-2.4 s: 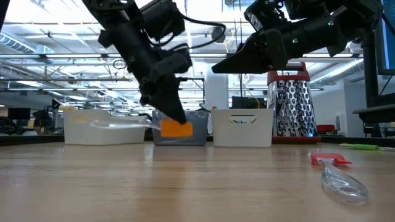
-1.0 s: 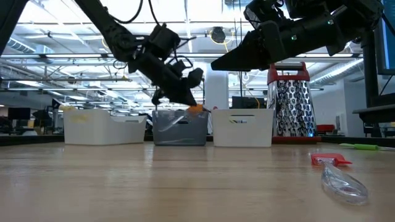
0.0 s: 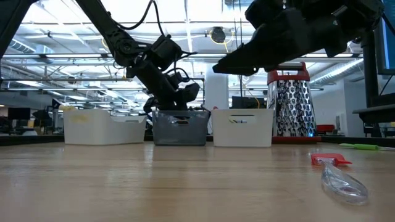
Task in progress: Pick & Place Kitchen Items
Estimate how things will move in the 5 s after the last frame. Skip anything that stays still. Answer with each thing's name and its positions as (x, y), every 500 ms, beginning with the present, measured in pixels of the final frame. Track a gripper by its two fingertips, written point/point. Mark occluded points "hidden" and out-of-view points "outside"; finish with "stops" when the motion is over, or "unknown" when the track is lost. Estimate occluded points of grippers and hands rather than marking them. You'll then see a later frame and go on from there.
red spatula with clear handle: (339, 178) (339, 178) (334, 177) (308, 177) (293, 170) (226, 150) (210, 129) (207, 110) (201, 97) (198, 93) (196, 90)
robot's left gripper: (185, 117)/(190, 116) (185, 117)/(191, 116) (185, 117)/(191, 116) (186, 115)/(192, 114) (187, 115)/(192, 114) (201, 112)/(206, 110) (216, 83)/(217, 79) (220, 78)/(218, 73) (217, 87)/(216, 84) (221, 84)/(220, 82) (216, 90)/(216, 90)
robot's right gripper: (220, 66)/(216, 70) (285, 86)/(257, 98) (348, 143)/(304, 139) (341, 186)/(297, 175) (345, 202)/(323, 197) (273, 157)/(271, 156) (249, 136)/(248, 136) (234, 109)/(234, 108) (224, 98)/(224, 98) (224, 98)/(224, 98) (220, 91)/(220, 91)

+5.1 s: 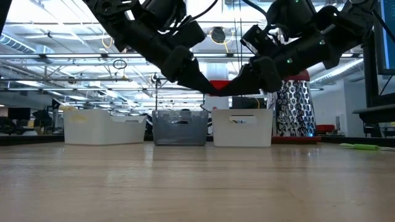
red spatula with clear handle: (195, 89) (186, 89) (168, 78) (168, 92) (174, 112) (180, 132) (181, 139) stops
robot's left gripper: (215, 92)/(215, 92) (206, 99)/(206, 100) (184, 78)/(184, 79) (181, 94)/(182, 94) (187, 109)/(188, 108) (193, 123)/(196, 122) (192, 121)/(197, 118) (189, 101)/(193, 98) (191, 91)/(195, 89) stops
robot's right gripper: (221, 92)/(221, 92) (222, 95)/(222, 93) (222, 94)/(223, 93) (221, 94)/(223, 93) (221, 93)/(223, 92) (221, 93)/(223, 93) (221, 93)/(223, 93) (249, 114)/(251, 113) (297, 105)/(299, 106) (346, 132)/(355, 130) (356, 141)/(365, 138)

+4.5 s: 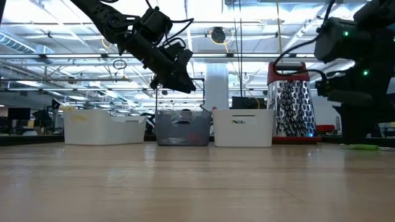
green spatula with clear handle: (370, 147) (371, 145) (371, 144) (343, 127) (313, 107) (275, 78) (253, 72) (241, 60) (234, 53) (228, 48) (223, 44)
robot's left gripper: (191, 91)/(195, 89) (191, 91)/(195, 89) (191, 91)/(195, 89) (191, 91)/(195, 89) (196, 88)/(200, 86) (216, 62)/(216, 59) (222, 48)/(222, 44) (223, 44)/(222, 41) (222, 47)/(221, 43) (229, 20)/(228, 15) (227, 32)/(227, 28)
robot's right gripper: (346, 132)/(355, 130) (356, 141)/(365, 138) (380, 149)/(382, 148) (345, 131)/(345, 131) (280, 89)/(280, 89) (254, 55)/(254, 55) (236, 42)/(236, 42) (230, 30)/(230, 30) (232, 14)/(232, 15) (220, 10)/(220, 10) (215, 12)/(215, 13)

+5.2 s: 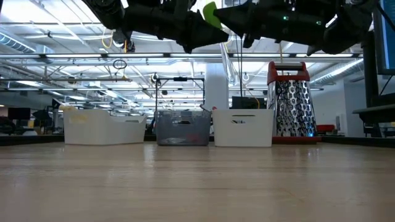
green spatula with clear handle: (221, 42) (206, 58) (195, 83) (185, 113) (179, 131) (176, 134) (174, 136) stops
gray translucent bin: (183, 128) (183, 128) (183, 128) (183, 128) (180, 128) (177, 128) (174, 128) stops
robot's left gripper: (226, 37)/(226, 36) (217, 59)/(218, 59) (195, 72)/(195, 72) (190, 110)/(191, 109) (188, 128)/(189, 127) (187, 130)/(189, 128) (186, 125)/(191, 122) (190, 96)/(194, 92) (196, 93)/(199, 88) stops
robot's right gripper: (215, 14)/(215, 14) (213, 38)/(215, 42) (216, 65)/(220, 70) (216, 65)/(220, 70) (216, 65)/(220, 70) (216, 66)/(220, 70) (223, 60)/(224, 66) (305, 67)/(287, 76) outside outside outside

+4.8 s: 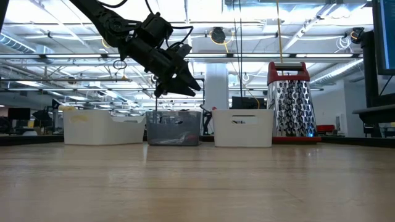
robot's left gripper: (195, 94)/(200, 89) (196, 93)/(200, 88) (199, 86)/(204, 81) (199, 86)/(204, 81) (200, 86)/(204, 80) (201, 86)/(204, 80) (200, 86)/(204, 80) (200, 86)/(204, 80) (200, 86)/(204, 80) (201, 85)/(205, 80) (202, 83)/(206, 77)

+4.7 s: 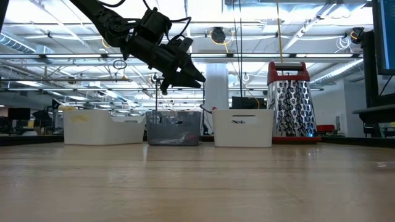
yellow spatula with clear handle: (388, 165) (383, 163) (379, 161) (374, 158) (374, 158) (345, 137) (293, 115) (263, 100) (244, 90) (237, 87) (236, 87)
robot's left gripper: (201, 85)/(205, 80) (203, 81)/(206, 76) (203, 81)/(206, 76) (203, 81)/(206, 76) (203, 81)/(206, 76) (204, 79)/(207, 74) (215, 61)/(216, 55) (216, 68)/(215, 65) (217, 68)/(217, 66) (219, 65)/(218, 63) (219, 64)/(218, 64)
robot's right gripper: outside outside outside outside outside outside/(389, 140) (314, 113)/(313, 112) (273, 92)/(273, 92) (257, 93)/(257, 93) (251, 91)/(251, 91) (249, 88)/(249, 88)

